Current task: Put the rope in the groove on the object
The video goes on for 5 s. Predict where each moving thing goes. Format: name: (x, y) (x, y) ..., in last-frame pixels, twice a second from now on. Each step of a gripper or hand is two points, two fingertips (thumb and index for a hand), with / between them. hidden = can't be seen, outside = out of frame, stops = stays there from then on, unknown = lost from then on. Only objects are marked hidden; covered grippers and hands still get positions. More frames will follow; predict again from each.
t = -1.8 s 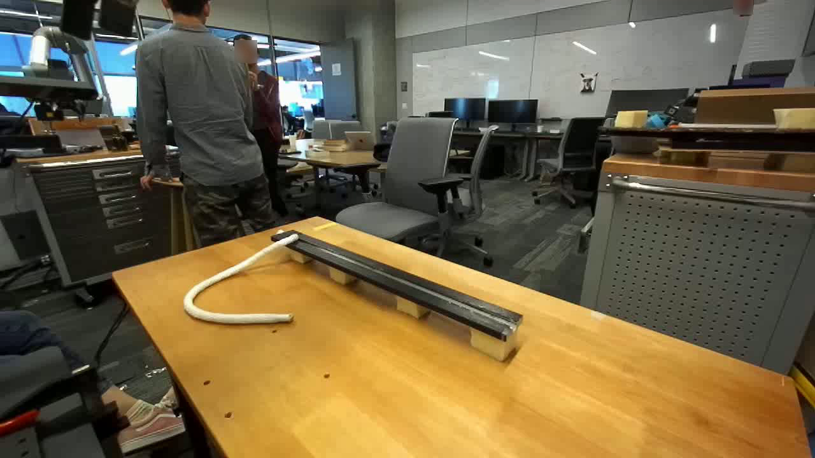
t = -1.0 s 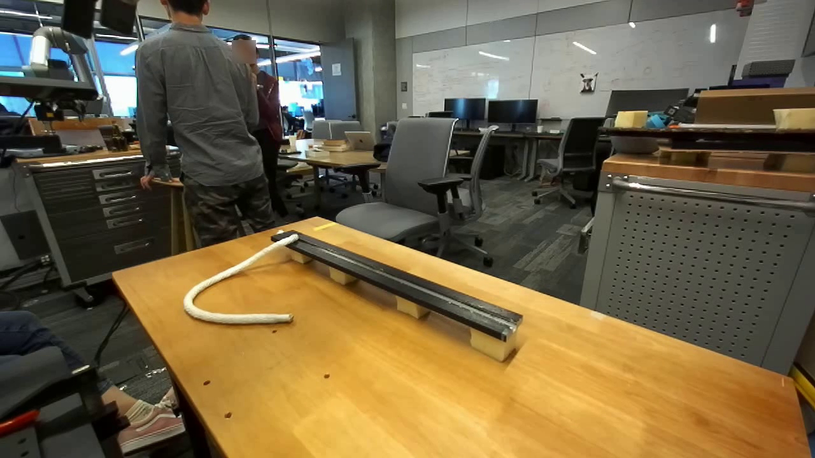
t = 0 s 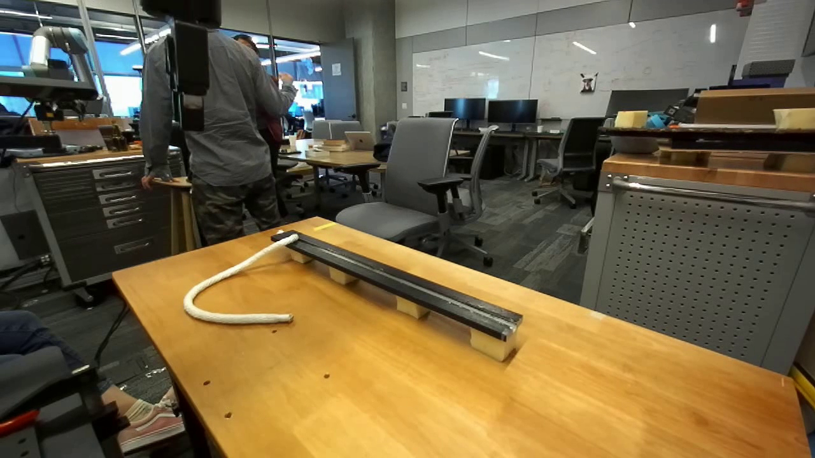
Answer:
gripper: (194, 130)/(186, 124) (218, 172)/(219, 152) (225, 186)/(226, 167) (243, 197)/(245, 174) (258, 257)/(264, 227) (236, 288)/(244, 259) (250, 297)/(257, 268) (281, 305)/(285, 276) (298, 322)/(304, 293) (302, 328)/(311, 298) (282, 331)/(295, 303)

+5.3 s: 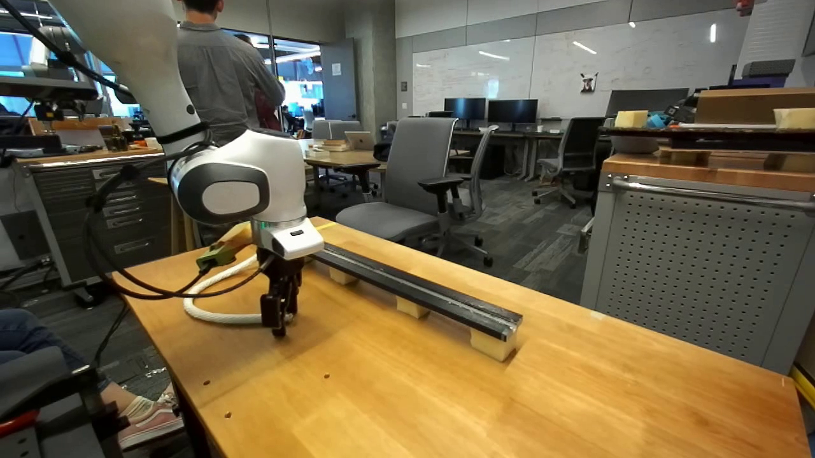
white rope: (233, 285) (232, 289) (229, 288) (251, 278) (272, 268) (307, 251) (339, 230) (363, 212) (379, 208) (387, 220) (392, 239)
operator's hand: outside outside outside outside (5, 176)/(15, 182) (21, 174)/(35, 181) (25, 177)/(42, 182) (27, 182)/(44, 186) (22, 199)/(38, 205) (17, 222)/(33, 227) (15, 243)/(31, 248)
gripper: (280, 335)/(291, 312) (282, 330)/(285, 323) (279, 326)/(281, 323) (298, 288)/(299, 285) (331, 248)/(332, 245) (366, 202)/(368, 199) (401, 162)/(403, 159) (431, 142)/(433, 139) (451, 135)/(453, 132) (460, 165)/(463, 162) (481, 209)/(484, 205)

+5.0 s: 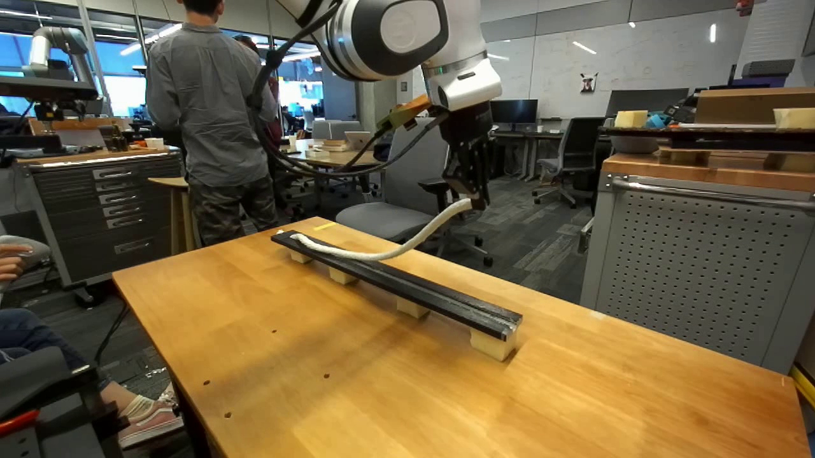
white rope: (392, 239) (395, 242) (396, 249) (396, 256) (397, 263) (399, 273) (401, 276) (405, 278) (410, 280) (413, 282) (417, 285)
black grooved rail on wooden blocks: (393, 286) (393, 286) (395, 287) (397, 287) (399, 288) (399, 288) (401, 289) (405, 290) (409, 292) (412, 293) (416, 295)
operator's hand: (15, 243)/(31, 248) (13, 256)/(28, 262) (14, 269)/(30, 275) (15, 281)/(31, 288) (17, 294)/(33, 300) (21, 300)/(38, 306) (14, 308)/(30, 316) (15, 316)/(32, 323) (18, 324)/(34, 330) (15, 331)/(31, 337) (7, 337)/(23, 342)
gripper: (481, 209)/(484, 205) (494, 229)/(497, 226) (488, 249)/(491, 246) (494, 267)/(496, 264) (514, 286)/(516, 283) (512, 301)/(515, 299) (517, 307)/(519, 304) (521, 322)/(523, 319) (533, 327)/(535, 325) (536, 327)/(538, 325) (541, 336)/(544, 333)

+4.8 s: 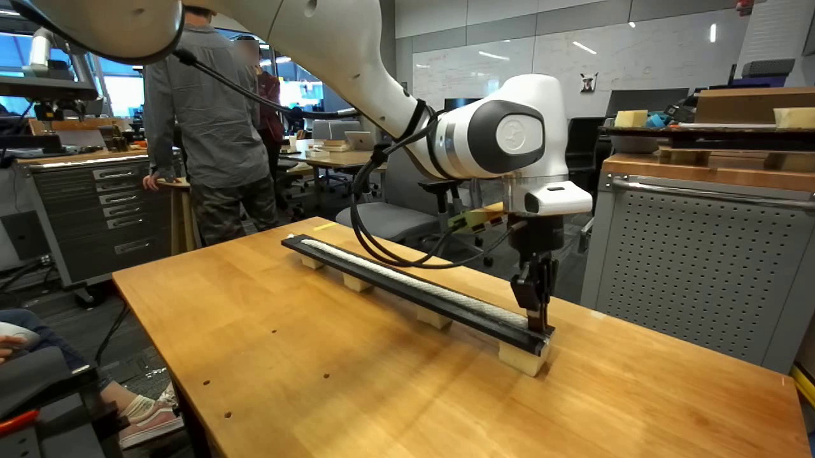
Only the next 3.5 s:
gripper: (539, 333)/(541, 330) (546, 342)/(549, 339) (551, 350)/(562, 338) (543, 322)/(564, 298) (492, 258)/(504, 237) (406, 216)/(409, 201) (352, 196)/(346, 185) (330, 200)/(317, 189)

